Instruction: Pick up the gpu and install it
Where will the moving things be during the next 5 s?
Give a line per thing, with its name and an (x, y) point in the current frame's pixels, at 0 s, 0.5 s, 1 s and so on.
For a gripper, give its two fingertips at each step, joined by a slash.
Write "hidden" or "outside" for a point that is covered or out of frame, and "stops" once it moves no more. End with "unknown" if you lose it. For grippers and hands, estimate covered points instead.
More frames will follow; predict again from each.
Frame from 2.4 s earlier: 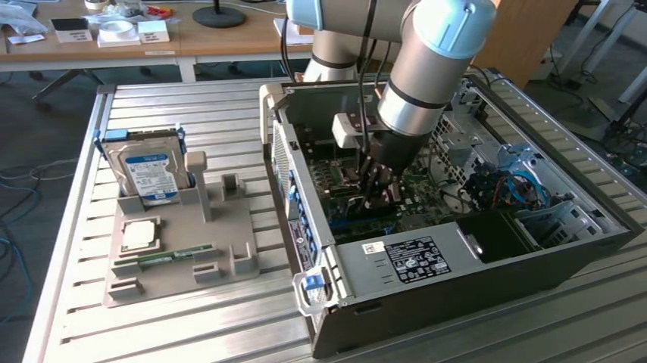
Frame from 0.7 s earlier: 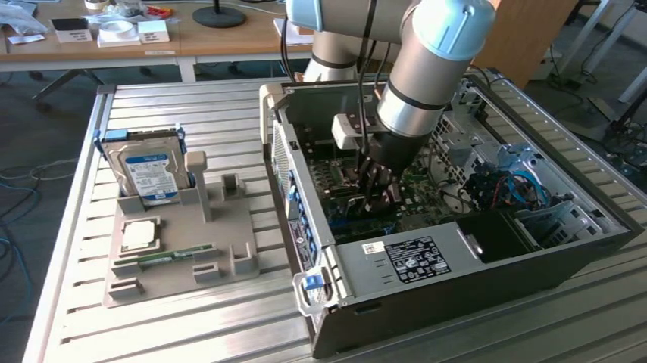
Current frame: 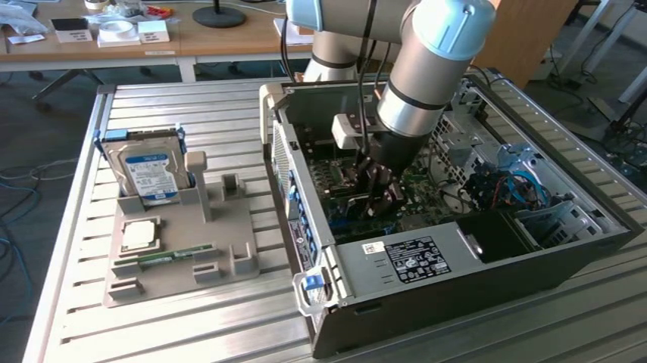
gripper: (359, 196)/(368, 219) (360, 196)/(369, 219) (361, 196)/(370, 219) (364, 196)/(374, 218) (366, 192)/(376, 215) (369, 186)/(379, 209) (371, 179)/(382, 202) (374, 169)/(385, 193) (376, 162)/(388, 185) stops

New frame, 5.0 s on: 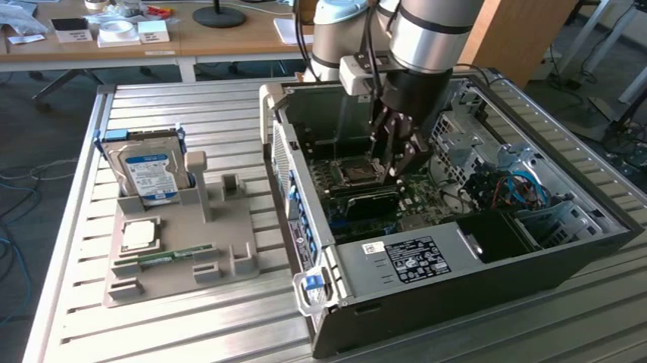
gripper: (377, 158)/(389, 181) (378, 156)/(390, 179) (376, 153)/(388, 176) (376, 153)/(388, 176) (376, 154)/(388, 177) (376, 154)/(388, 177) (376, 154)/(388, 177) (378, 159)/(385, 173) (380, 164)/(383, 169) stops

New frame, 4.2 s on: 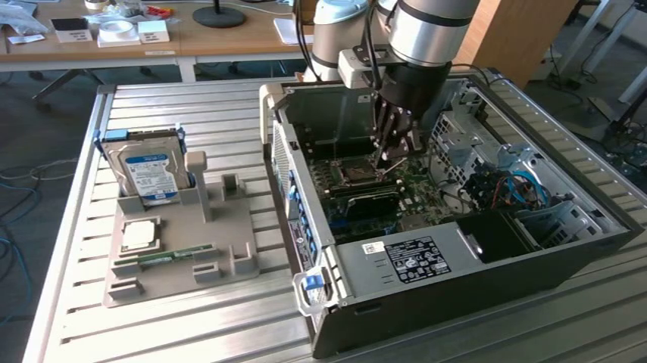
gripper: (381, 165)/(382, 167) (381, 166)/(382, 166) (381, 166)/(382, 166) (380, 167)/(380, 167) (378, 169)/(378, 170) (377, 173)/(377, 174) (376, 175)/(376, 176) (373, 177)/(373, 177) (373, 179)/(373, 180) stops

